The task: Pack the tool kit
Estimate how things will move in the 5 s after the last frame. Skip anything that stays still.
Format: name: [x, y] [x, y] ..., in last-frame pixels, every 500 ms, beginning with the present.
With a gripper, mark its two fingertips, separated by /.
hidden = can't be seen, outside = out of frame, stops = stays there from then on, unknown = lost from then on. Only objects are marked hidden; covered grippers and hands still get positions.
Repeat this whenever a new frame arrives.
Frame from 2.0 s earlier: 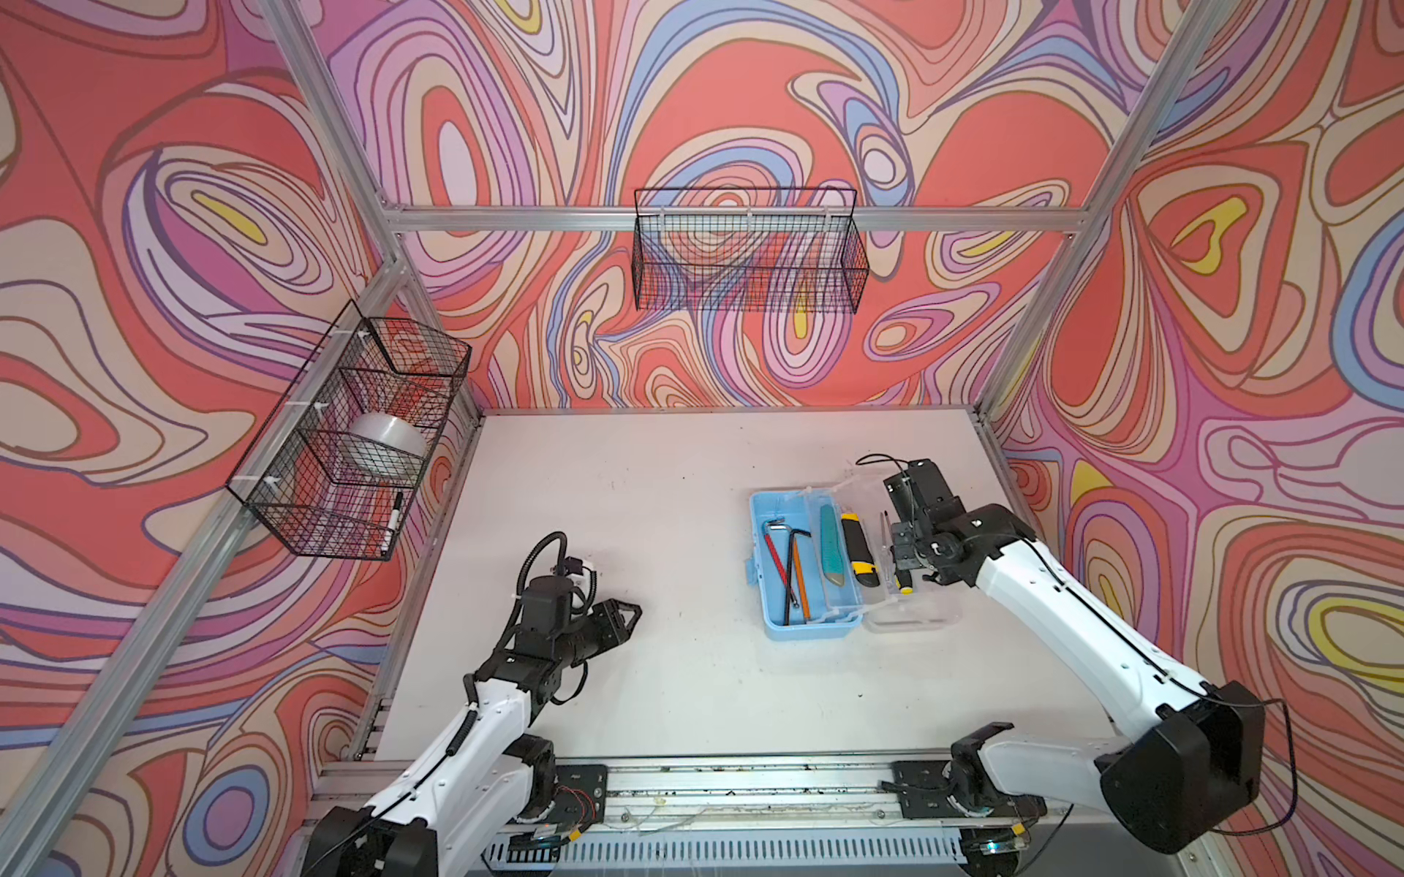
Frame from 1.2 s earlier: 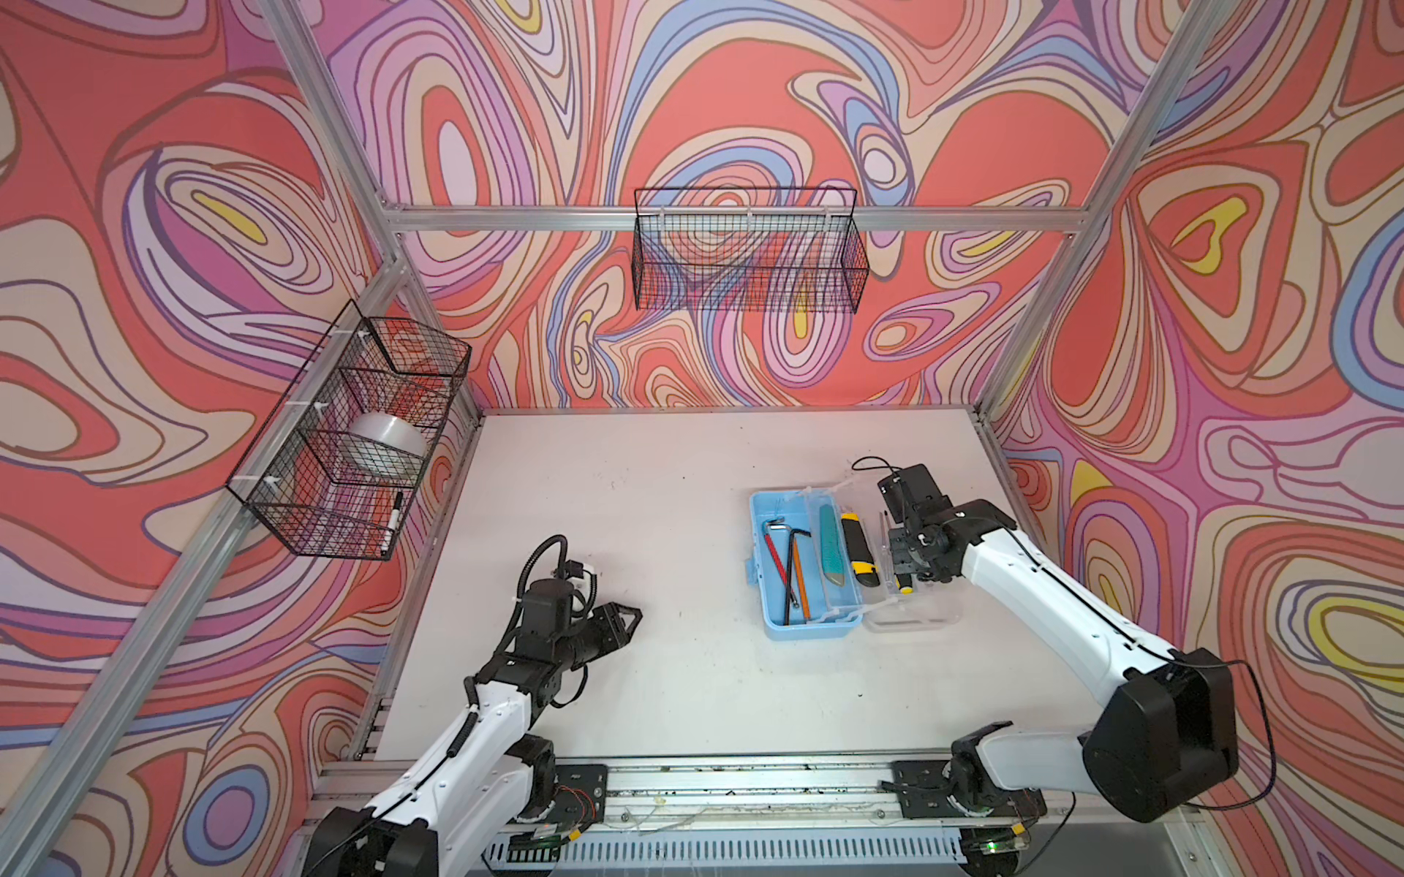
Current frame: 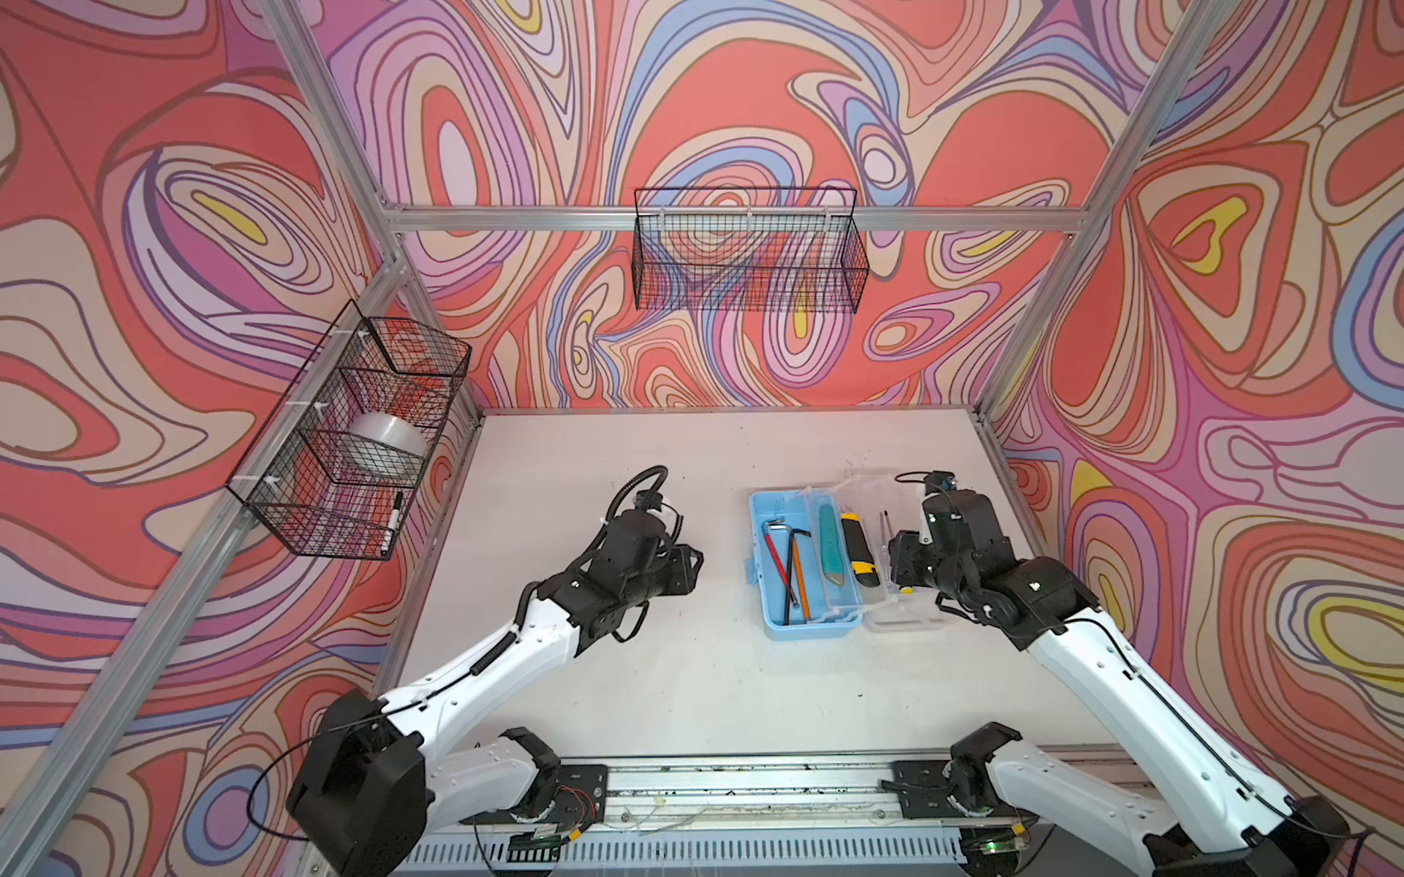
blue toolbox with clear lid: [847, 557] [847, 557] [847, 557] [847, 557] [825, 552] [795, 545] [792, 544] [792, 544] [792, 544] [792, 546] [775, 543]
robot's left gripper: [680, 559]/[701, 558] [735, 512]/[759, 514] [745, 500]/[767, 502] [743, 503]/[756, 503] [725, 500]/[730, 500] [693, 499]/[698, 498] [697, 497]/[702, 497] [699, 497]/[704, 497] stops
robot's right gripper: [891, 545]/[910, 546] [882, 557]/[900, 559] [882, 554]/[900, 555] [880, 553]/[898, 555] [897, 555]/[918, 560] [922, 570]/[941, 580] [896, 600]/[910, 608] [884, 593]/[897, 601] [884, 593]/[887, 595] [895, 587]/[898, 589] [857, 545]/[860, 545]

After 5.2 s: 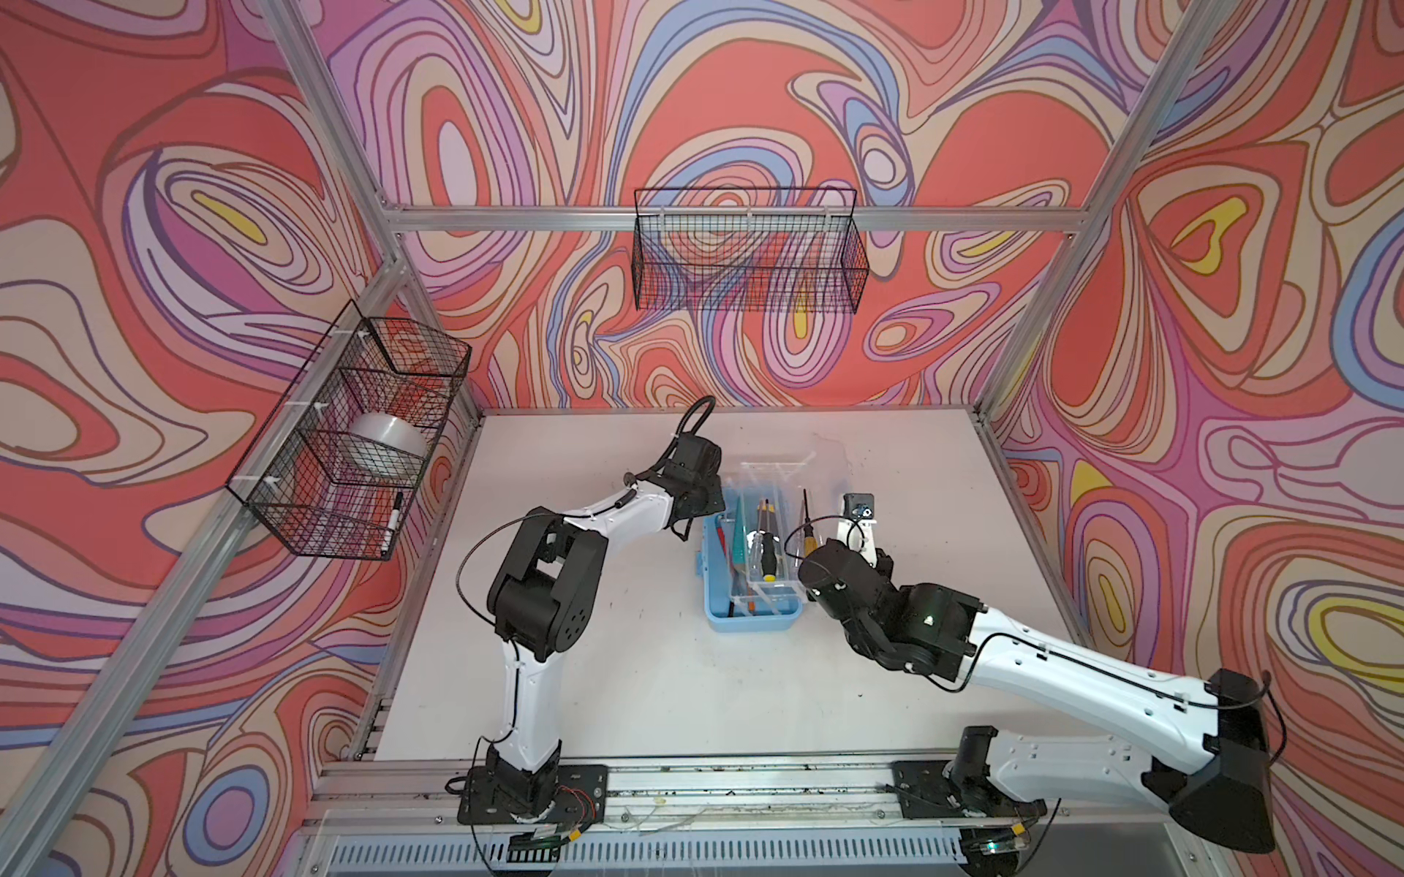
robot's left gripper: [709, 498]/[713, 498] [718, 506]/[722, 506] [703, 507]/[717, 504] [674, 504]/[695, 500] [658, 561]/[680, 560] [653, 591]/[676, 591] [670, 607]/[693, 612] [690, 603]/[712, 609] [699, 591]/[720, 596] [701, 577]/[722, 582] [689, 564]/[709, 568]
robot's right gripper: [830, 541]/[832, 541] [755, 553]/[771, 552] [754, 564]/[777, 561] [759, 567]/[782, 566] [768, 566]/[795, 563] stops

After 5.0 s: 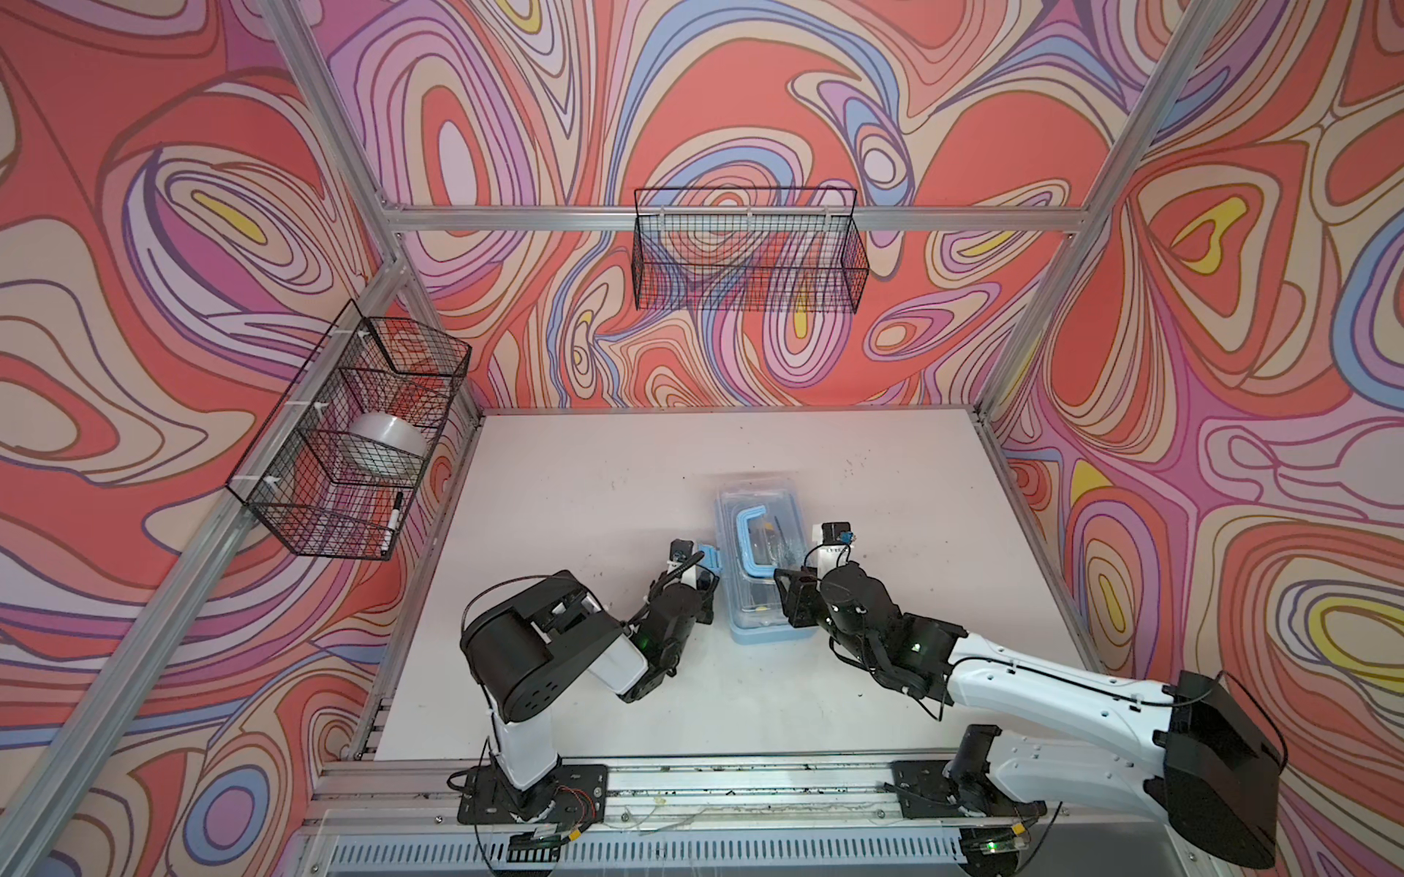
robot's left gripper: [689, 564]/[709, 568] [690, 553]/[710, 556] [696, 563]/[714, 565] [698, 559]/[712, 558] [709, 551]/[720, 550] [716, 550]/[723, 549] stops
robot's right gripper: [776, 572]/[799, 571] [767, 570]/[789, 569] [755, 569]/[776, 568] [753, 570]/[774, 569] [749, 566]/[769, 566] [747, 565]/[767, 564] [747, 565]/[766, 564] [746, 563]/[766, 563] [744, 562]/[764, 561] [745, 561]/[764, 561] [782, 557]/[813, 559]

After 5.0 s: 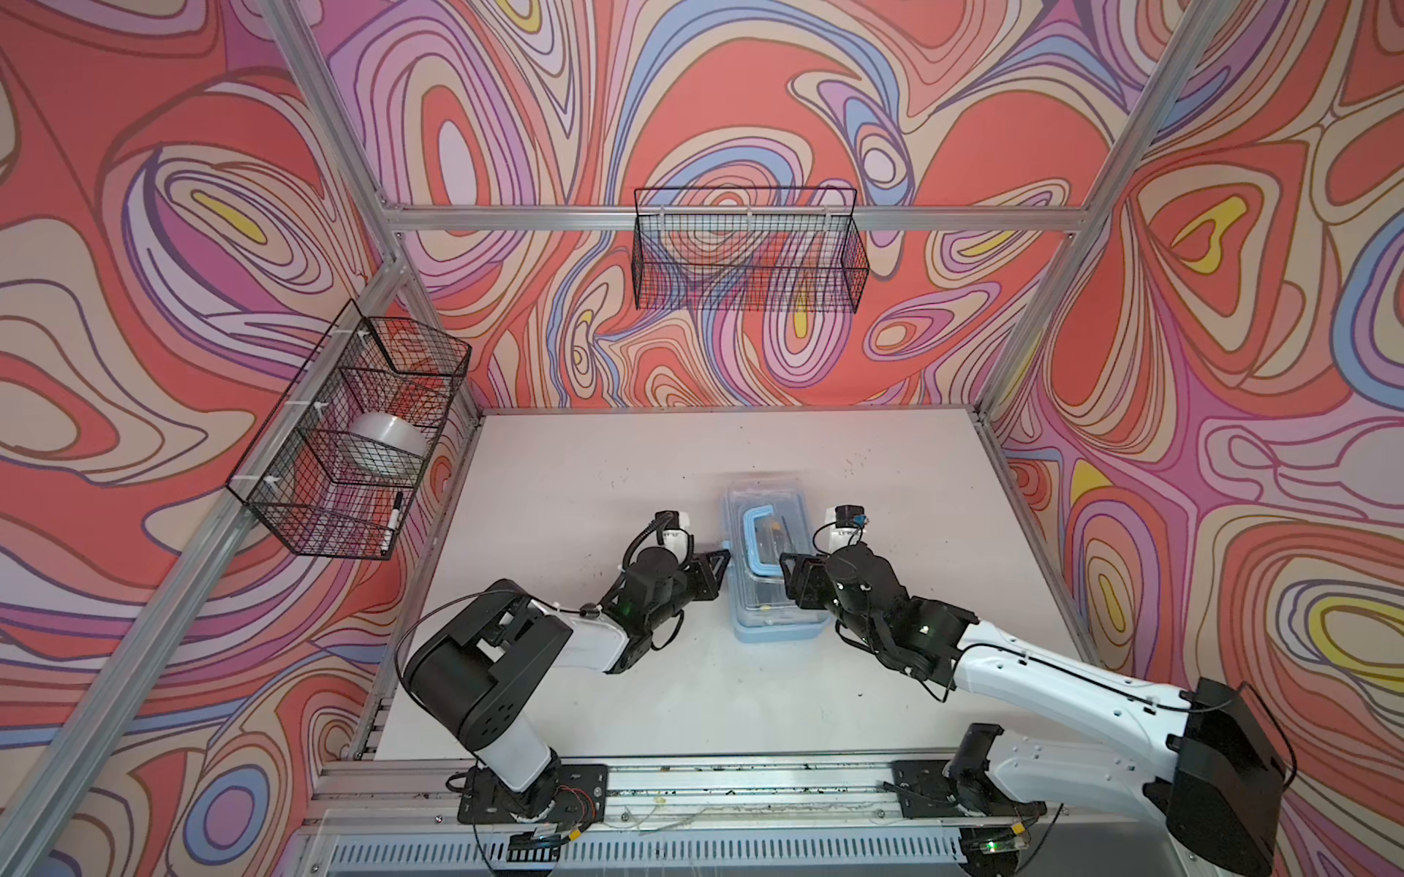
robot's left gripper: [721, 556]/[730, 555] [722, 557]/[730, 556] [725, 560]/[734, 559] [729, 560]/[738, 558] [724, 557]/[732, 555] [727, 549]/[735, 546] [712, 560]/[727, 554] [678, 546]/[716, 541] [591, 523]/[649, 519] [505, 556]/[560, 544] [531, 535]/[584, 530]
robot's right gripper: [782, 557]/[813, 559] [806, 566]/[839, 568] [802, 559]/[833, 559] [796, 554]/[824, 555] [794, 559]/[817, 561] [793, 541]/[812, 545] [785, 534]/[808, 538] [795, 524]/[837, 524] [818, 511]/[868, 508] [820, 522]/[869, 520] [824, 532]/[871, 532]

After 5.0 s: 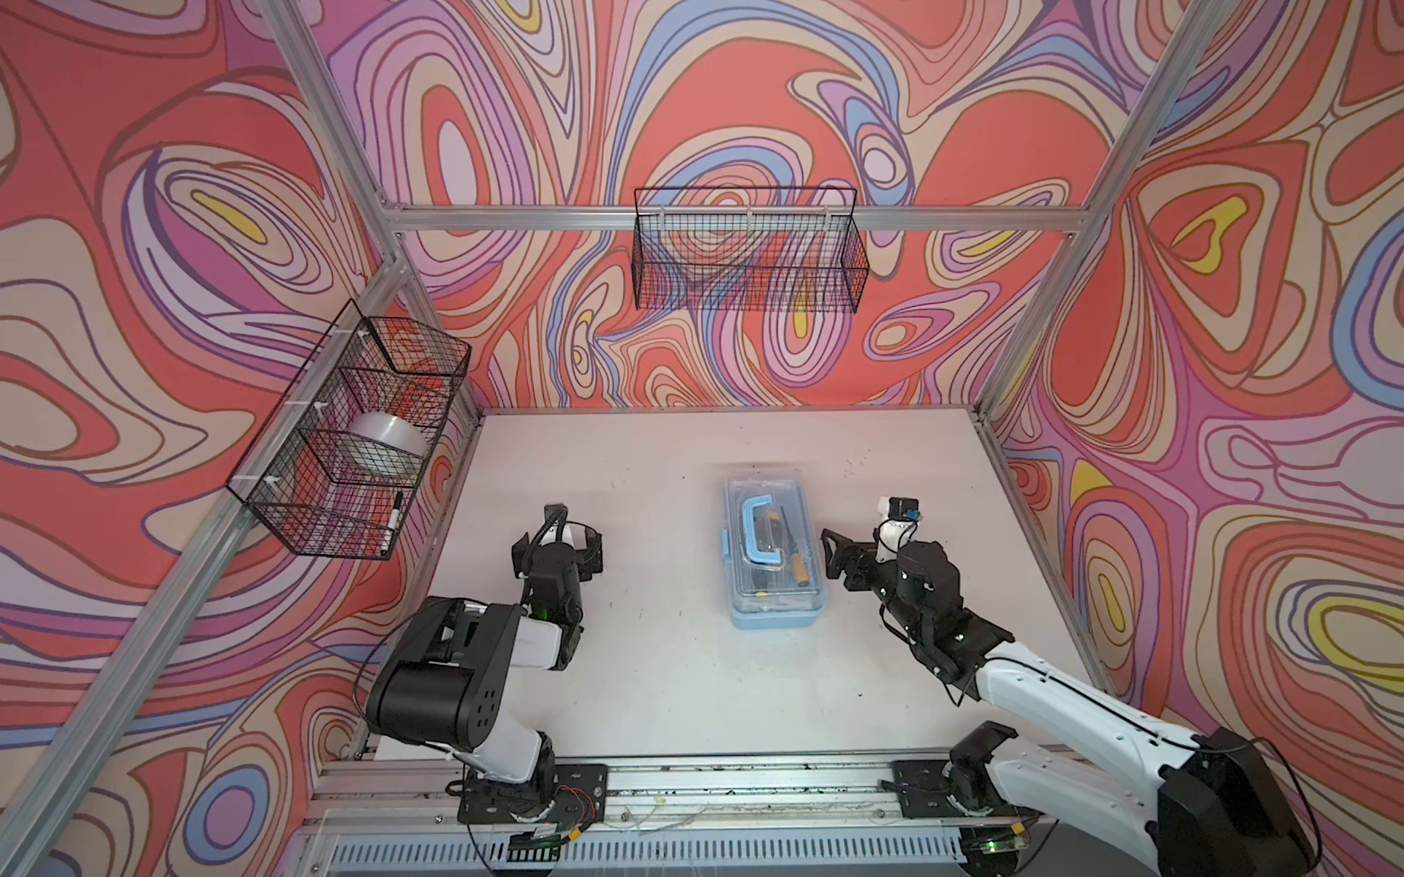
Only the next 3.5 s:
robot's right gripper: [824, 532]/[871, 532] [867, 512]/[922, 517] [900, 504]/[950, 511] stops

